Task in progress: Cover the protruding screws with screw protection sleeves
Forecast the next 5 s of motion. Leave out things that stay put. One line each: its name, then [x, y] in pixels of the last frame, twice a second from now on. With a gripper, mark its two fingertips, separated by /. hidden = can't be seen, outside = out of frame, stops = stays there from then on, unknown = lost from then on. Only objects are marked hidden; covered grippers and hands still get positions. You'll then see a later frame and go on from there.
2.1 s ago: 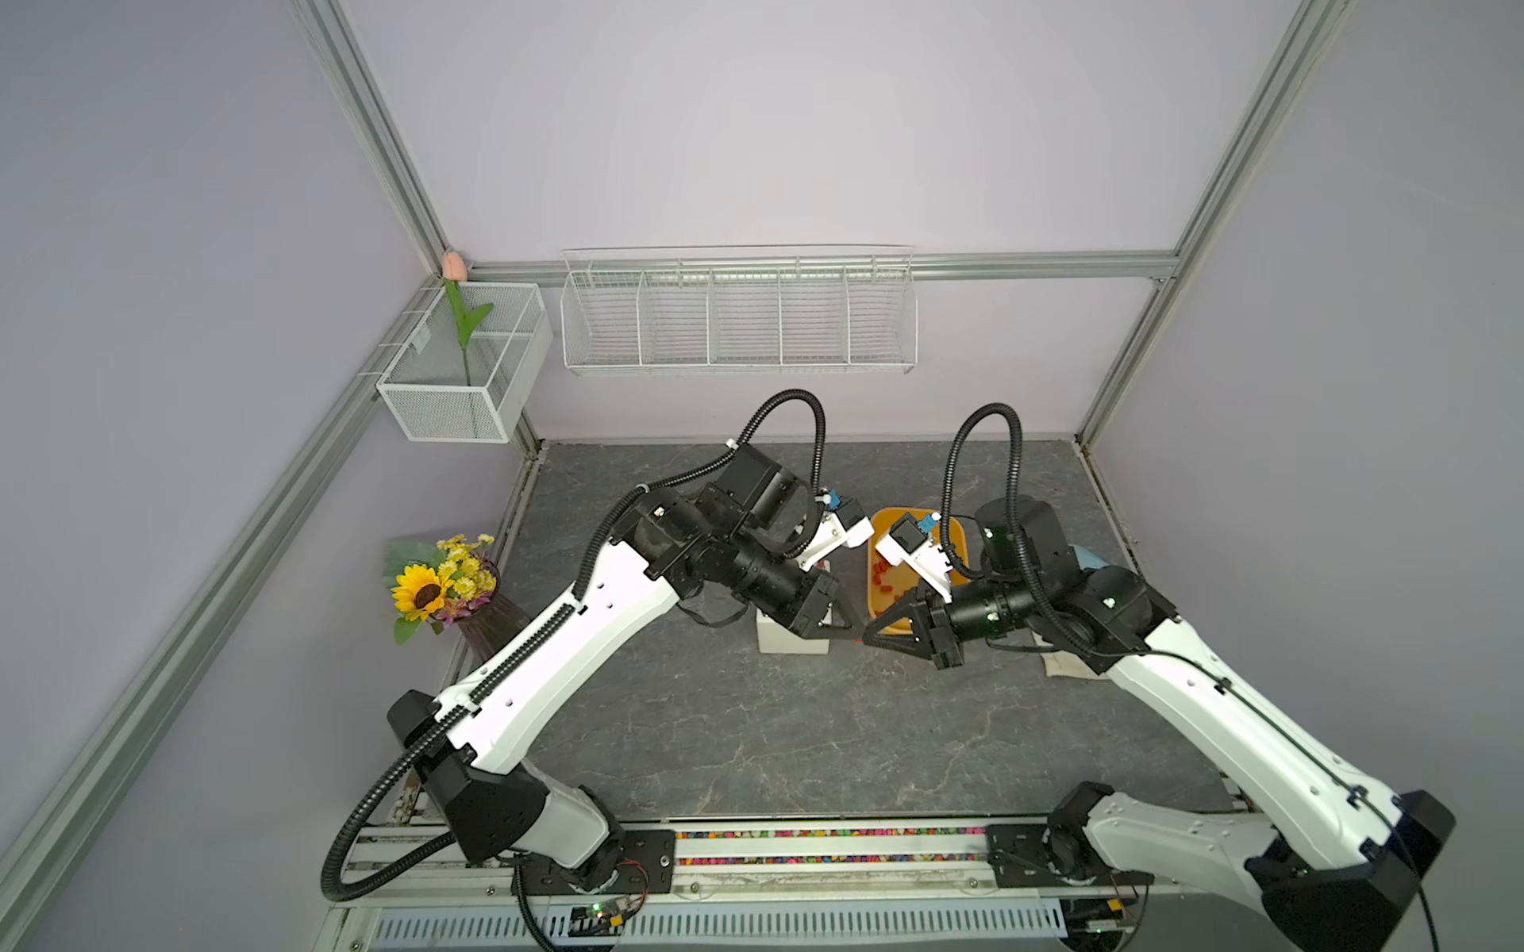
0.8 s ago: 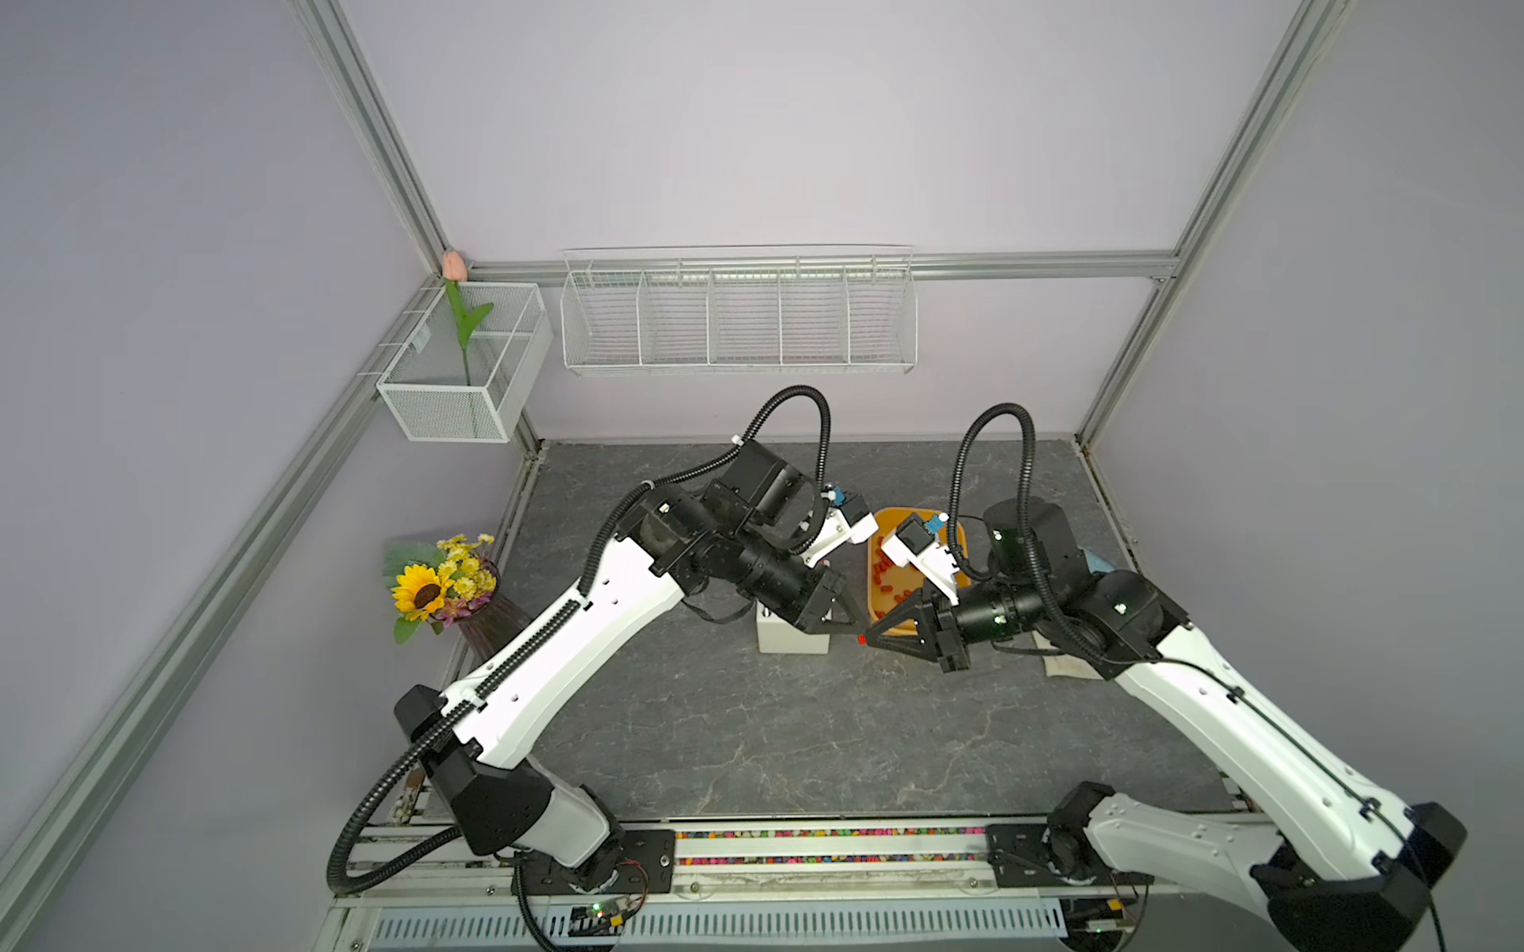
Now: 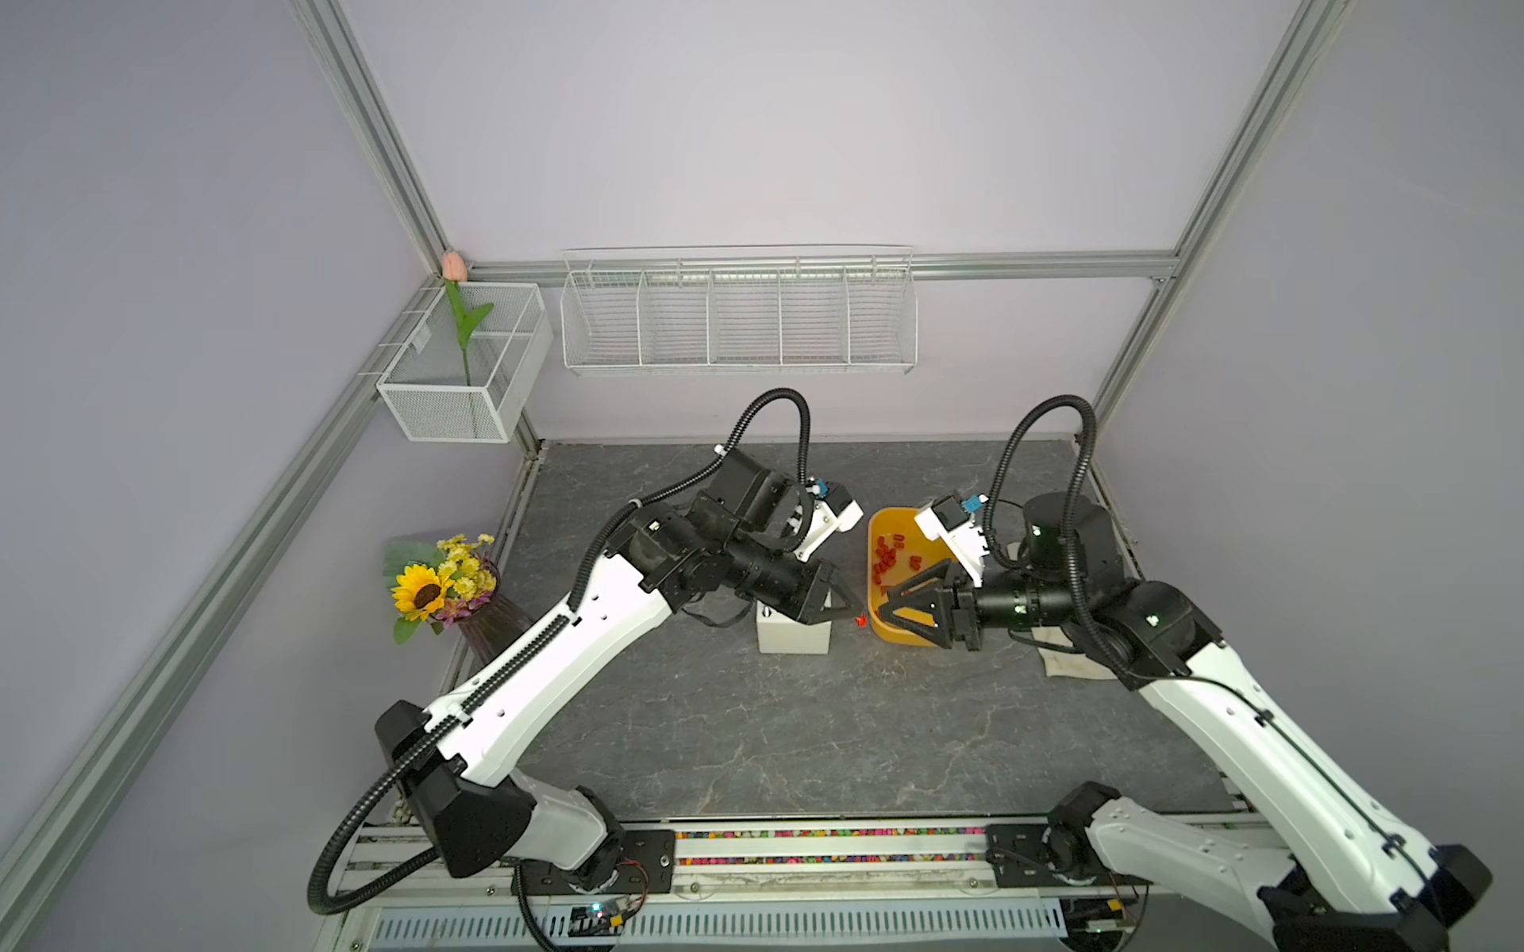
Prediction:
red screw protection sleeve: [862, 621] [848, 562] [850, 543] [850, 538] [845, 533] [854, 547] [863, 561] [870, 585] stops
robot's left gripper: [859, 610]/[860, 611] [840, 554]/[842, 554] [842, 537]/[844, 537] [842, 532]/[844, 532] [842, 531]/[844, 531] [842, 534]/[846, 534] [838, 547]/[849, 549] [850, 576]/[860, 579] [861, 586]/[868, 588] stops
robot's right gripper: [879, 613]/[887, 598] [876, 576]/[886, 568] [868, 545]/[872, 540] [857, 535]/[858, 532] [852, 535]/[852, 532] [852, 536]/[852, 536] [867, 560]/[867, 559] [877, 587]/[877, 586] stops

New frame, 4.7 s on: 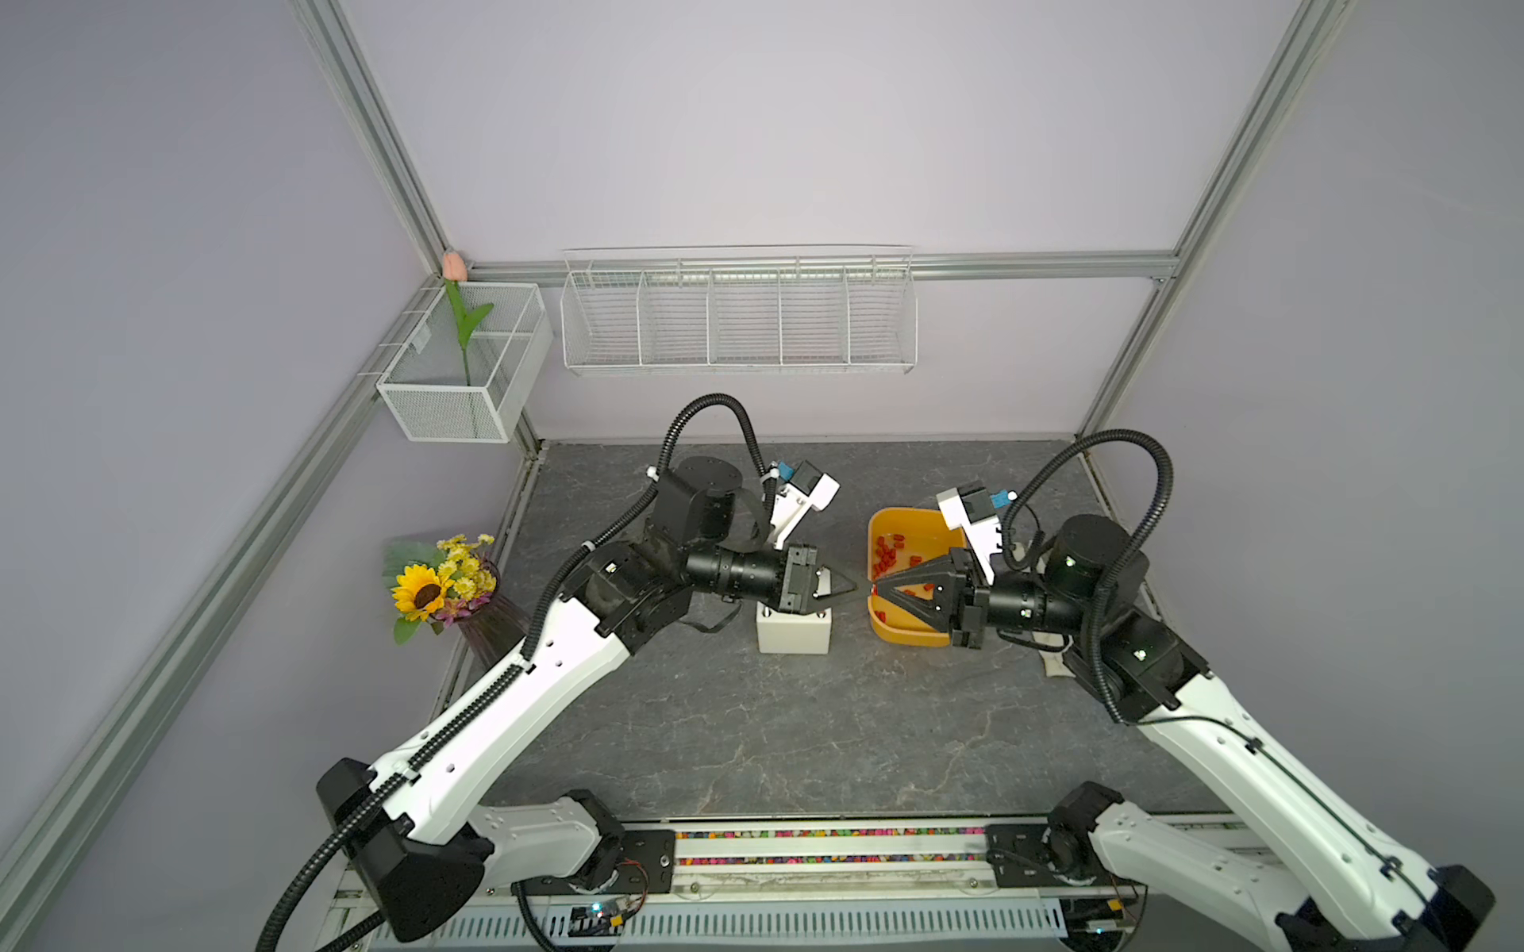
red screw protection sleeve: [867, 588] [857, 588] [833, 578] [807, 588] hidden hidden hidden hidden hidden hidden [767, 607]
robot's left gripper: [867, 589]/[868, 590] [861, 589]/[863, 590] [826, 579]/[828, 579] [791, 591]/[793, 592] [772, 600]/[774, 600] stops
robot's right gripper: [876, 587]/[876, 586] [895, 579]/[899, 566] [886, 597]/[897, 586] [853, 634]/[870, 618] [833, 657]/[851, 637] stops

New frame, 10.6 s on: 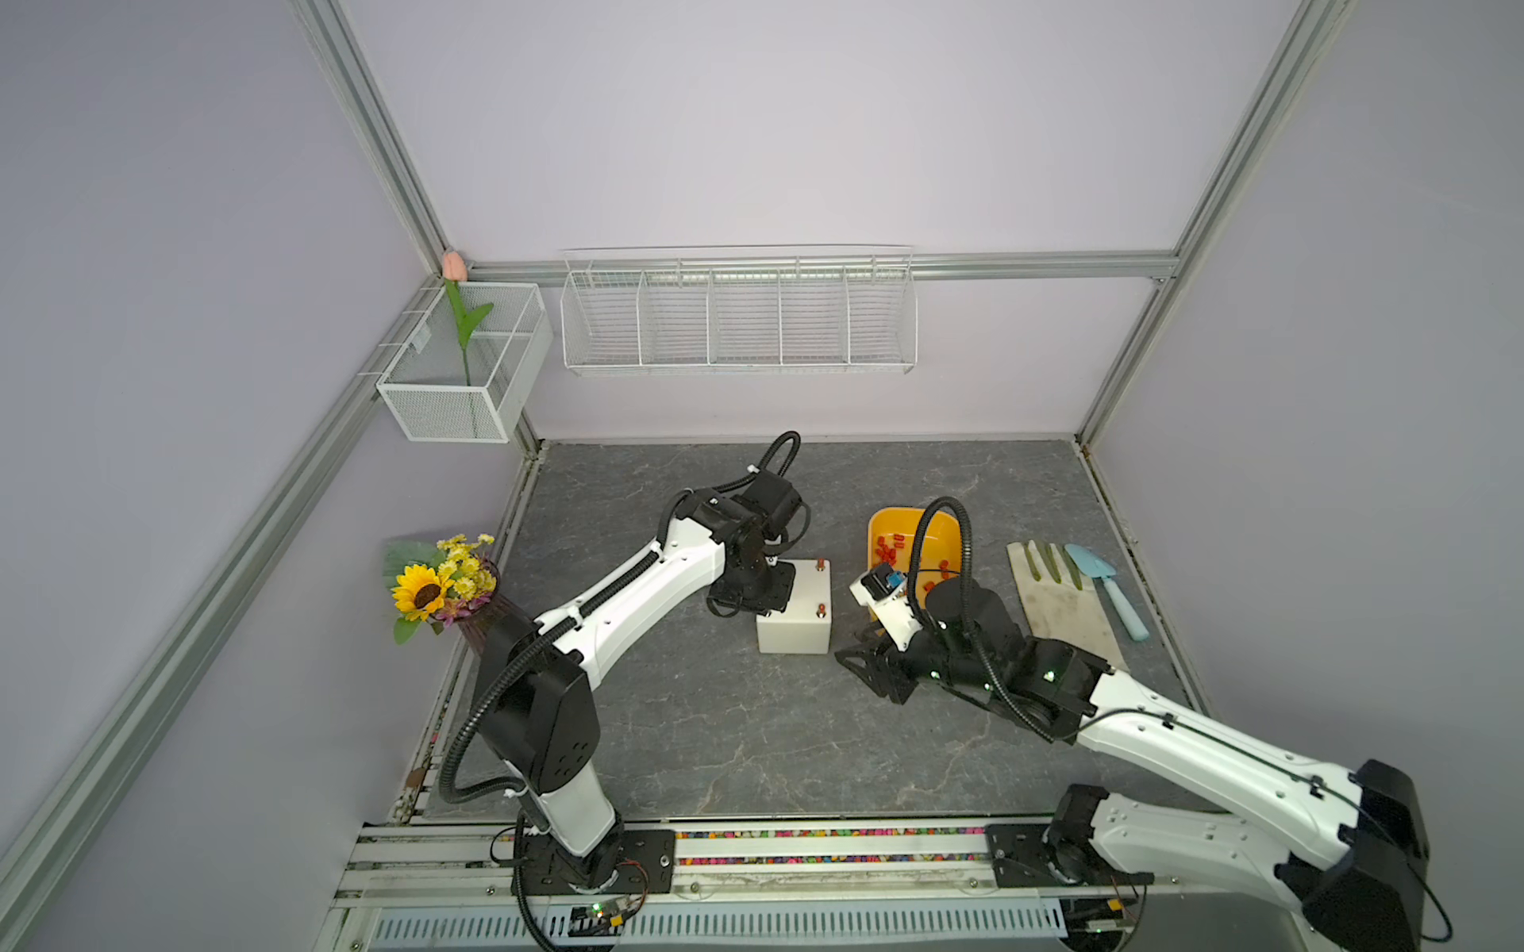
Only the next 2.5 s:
robot's left gripper: [767, 608]/[770, 608] [768, 609]/[770, 609] [771, 586]/[781, 587] [719, 556]/[780, 553] [620, 569]/[685, 549] [545, 571]/[608, 547]
robot's right gripper: [836, 656]/[854, 636] [837, 655]/[855, 636] [855, 645]/[875, 626] [873, 630]/[916, 602] [952, 570]/[1011, 567] [1024, 570]/[1082, 583]

